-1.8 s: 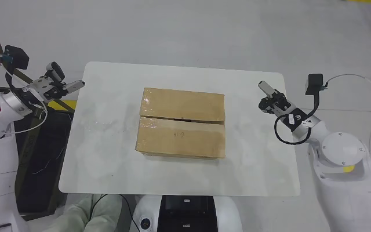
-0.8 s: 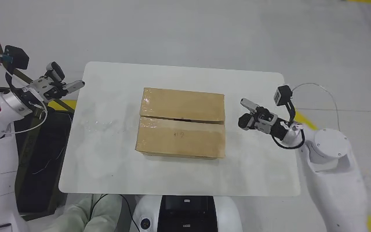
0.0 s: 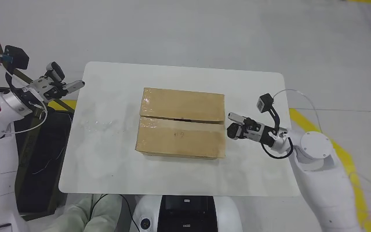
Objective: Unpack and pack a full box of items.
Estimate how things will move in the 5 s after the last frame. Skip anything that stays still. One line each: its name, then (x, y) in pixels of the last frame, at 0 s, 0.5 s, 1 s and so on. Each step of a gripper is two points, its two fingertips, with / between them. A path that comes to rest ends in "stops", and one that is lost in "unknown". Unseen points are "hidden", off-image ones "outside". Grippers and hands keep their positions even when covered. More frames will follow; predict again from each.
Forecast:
brown cardboard box: (181, 124) (181, 124) (182, 124) (181, 128) (181, 132) (180, 139) stops
robot's right gripper: (229, 114)/(228, 130) (227, 114)/(225, 130) (235, 114)/(224, 131) (236, 124)/(220, 139) (225, 153)/(211, 160) (206, 180)/(203, 177) (192, 191)/(200, 182) (184, 194)/(200, 180) (181, 190)/(199, 177) (184, 182)/(198, 174) (206, 142)/(212, 151)

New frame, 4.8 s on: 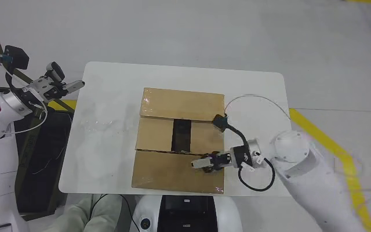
robot's left gripper: (64, 66)/(83, 85) (64, 66)/(83, 85) (64, 66)/(83, 85) (64, 66)/(83, 85) (77, 69)/(81, 78) (108, 85)/(87, 90) (120, 96)/(97, 97) (131, 109)/(101, 99) (151, 129)/(134, 122) (147, 124)/(137, 116) (148, 115)/(136, 106)
robot's right gripper: (193, 163)/(202, 164) (231, 119)/(231, 134) (252, 110)/(249, 126) stops

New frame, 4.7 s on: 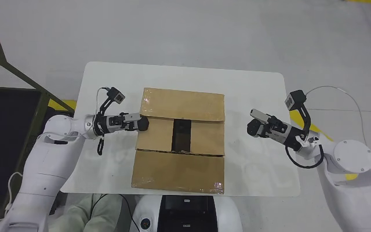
brown cardboard box: (180, 140) (180, 140) (180, 139) (181, 132) (181, 126) (181, 128) (180, 136) (181, 130) (181, 127) stops
robot's left gripper: (147, 123)/(138, 115) (149, 110)/(134, 100) (154, 98)/(135, 84) (156, 78)/(136, 60) (161, 68)/(145, 48) (157, 66)/(150, 47) (157, 76)/(160, 63) (150, 71)/(152, 62) (132, 47)/(126, 38) (122, 64)/(114, 56) (119, 74)/(110, 65)

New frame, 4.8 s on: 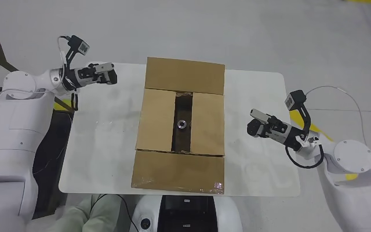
robot's left gripper: (119, 74)/(110, 65) (119, 74)/(110, 65) (119, 74)/(110, 65) (119, 74)/(110, 65) (119, 74)/(110, 65) (119, 74)/(110, 65) (119, 74)/(110, 65) (119, 74)/(110, 65) (119, 74)/(110, 65) (119, 74)/(110, 65) (111, 64)/(101, 54)
robot's right gripper: (252, 110)/(249, 126) (252, 110)/(249, 126) (251, 110)/(248, 125) (201, 123)/(212, 135) (171, 129)/(188, 141) (162, 127)/(180, 140) (156, 127)/(172, 141) (156, 121)/(166, 137) (138, 123)/(150, 134) (119, 131)/(136, 139) (119, 131)/(136, 138)

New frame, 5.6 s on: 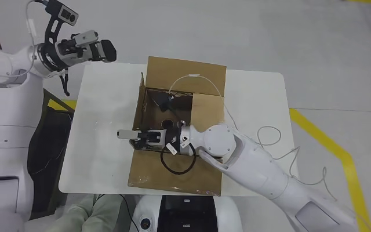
brown cardboard box: (179, 126) (175, 125) (171, 125) stops
robot's left gripper: (118, 48)/(92, 33) (143, 65)/(126, 50) (132, 83)/(131, 68) (133, 99)/(135, 85) (133, 101)/(134, 85) (131, 101)/(135, 87) (126, 89)/(123, 75) (148, 92)/(152, 86) (161, 100)/(172, 98) (165, 102)/(178, 99) (184, 104)/(206, 103)
robot's right gripper: (119, 132)/(136, 139) (107, 141)/(127, 144) (113, 132)/(131, 137) (146, 126)/(158, 133) (160, 129)/(170, 136) (165, 129)/(174, 135) (168, 128)/(177, 133) (181, 127)/(189, 134) (183, 133)/(190, 141) (184, 135)/(190, 143) (185, 157)/(190, 159)

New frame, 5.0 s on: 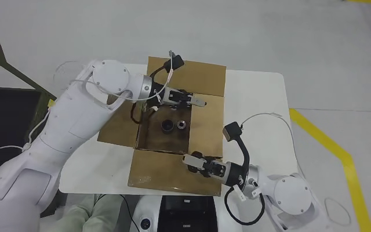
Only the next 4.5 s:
robot's left gripper: (184, 104)/(206, 103) (190, 111)/(213, 108) (194, 112)/(219, 110) (205, 107)/(222, 104) (214, 109)/(229, 107) (196, 89)/(207, 86) (165, 84)/(170, 81) (131, 82)/(126, 75) (108, 84)/(100, 69) (94, 76)/(83, 57)
robot's right gripper: (185, 157)/(190, 159) (184, 164)/(190, 165) (180, 168)/(187, 169) (172, 168)/(186, 170) (191, 144)/(203, 150) (215, 137)/(222, 143) (225, 130)/(239, 140) (219, 127)/(237, 140) (211, 122)/(230, 137) (218, 112)/(239, 126)

